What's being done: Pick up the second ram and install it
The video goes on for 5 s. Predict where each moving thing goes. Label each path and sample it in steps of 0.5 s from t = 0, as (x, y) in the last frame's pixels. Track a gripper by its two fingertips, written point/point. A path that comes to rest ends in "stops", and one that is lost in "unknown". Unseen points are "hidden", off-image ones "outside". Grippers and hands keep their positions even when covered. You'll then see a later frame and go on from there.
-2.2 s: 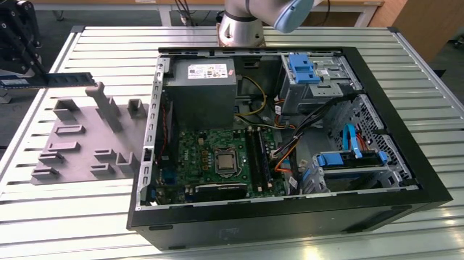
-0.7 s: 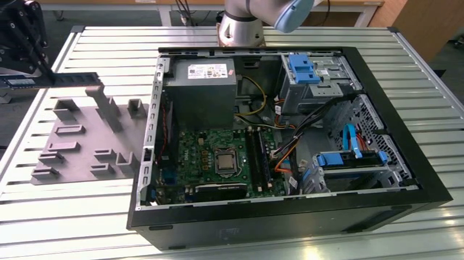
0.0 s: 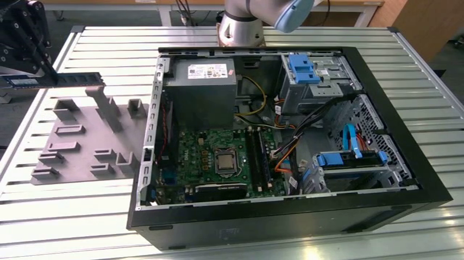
blue RAM stick: (51, 81) (54, 80) (55, 80) (57, 80) (59, 80) (61, 80) (63, 80) (64, 80) stops
gripper: (57, 91)/(57, 93) (59, 91)/(58, 93) (61, 91)/(60, 93) (62, 91)/(62, 93) (64, 91)/(63, 93) (65, 91)/(65, 93) (67, 91)/(66, 93) (68, 91)/(67, 93) stops

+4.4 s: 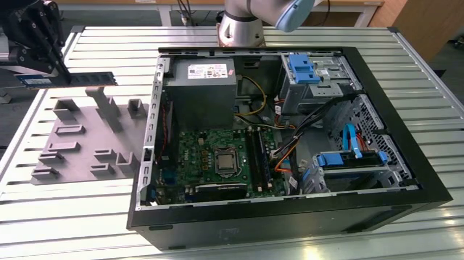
blue RAM stick: (65, 80) (67, 80) (68, 80) (70, 80) (71, 80) (73, 80) (75, 80) (77, 80) (79, 80) (82, 79) (85, 79)
gripper: (70, 91)/(69, 93) (71, 91)/(70, 93) (72, 91)/(71, 93) (73, 91)/(72, 93) (74, 91)/(74, 93) (76, 91)/(75, 93) (78, 91)/(77, 93) (80, 91)/(79, 93) (82, 90)/(81, 92) (84, 90)/(84, 92) (86, 90)/(86, 92)

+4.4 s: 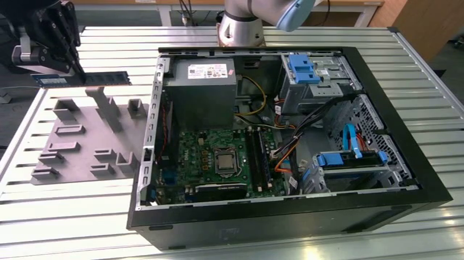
blue RAM stick: (81, 79) (84, 79) (87, 79) (90, 79) (93, 79) (95, 79) (97, 79) (100, 79) (102, 79) (104, 79) (106, 79)
gripper: (84, 90)/(83, 92) (86, 90)/(85, 92) (88, 90)/(88, 92) (91, 90)/(91, 92) (95, 90)/(94, 92) (97, 90)/(97, 92) (99, 90)/(99, 92) (101, 90)/(101, 92) (103, 90)/(102, 92) stops

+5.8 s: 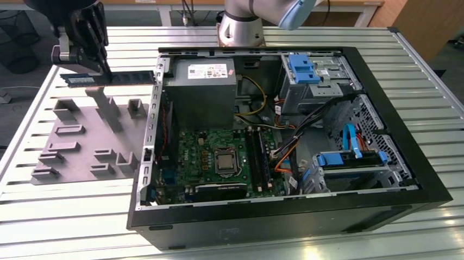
blue RAM stick: (109, 79) (111, 79) (113, 79) (115, 79) (118, 79) (122, 79) (125, 78) (128, 78) (131, 78) (134, 78) (137, 78)
gripper: (109, 90)/(109, 92) (111, 90)/(111, 92) (114, 90)/(113, 91) (116, 89)/(115, 91) (118, 89)/(118, 91) (122, 89)/(122, 91) (126, 89)/(125, 91) (128, 89)/(128, 91) (131, 89)/(131, 91) (134, 89)/(134, 91) (137, 89)/(136, 91)

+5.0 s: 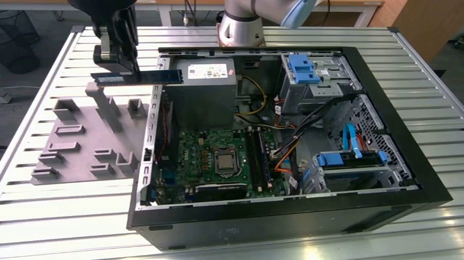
blue RAM stick: (137, 78) (140, 78) (143, 78) (146, 78) (149, 78) (152, 77) (155, 77) (158, 77) (161, 77) (165, 77) (169, 77)
gripper: (137, 89)/(136, 91) (139, 89)/(139, 91) (142, 89)/(142, 91) (145, 89)/(145, 90) (148, 88)/(147, 90) (150, 88)/(150, 90) (153, 88)/(153, 90) (156, 88)/(156, 90) (159, 88)/(159, 90) (163, 88)/(162, 90) (166, 88)/(166, 90)

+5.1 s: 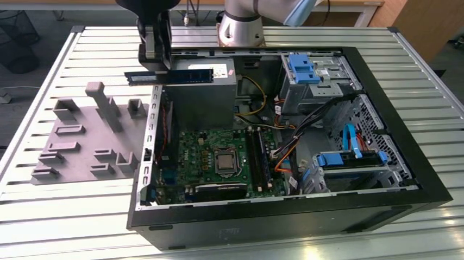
blue RAM stick: (170, 77) (173, 77) (176, 77) (180, 77) (183, 77) (187, 77) (192, 77) (197, 77) (203, 77) (211, 76) (219, 76)
gripper: (166, 88)/(166, 90) (170, 88)/(170, 90) (173, 88)/(173, 90) (176, 88)/(176, 89) (179, 87)/(179, 89) (183, 87)/(183, 89) (188, 87)/(188, 89) (194, 87)/(194, 89) (199, 87)/(199, 89) (204, 87)/(204, 89) (212, 86)/(212, 88)

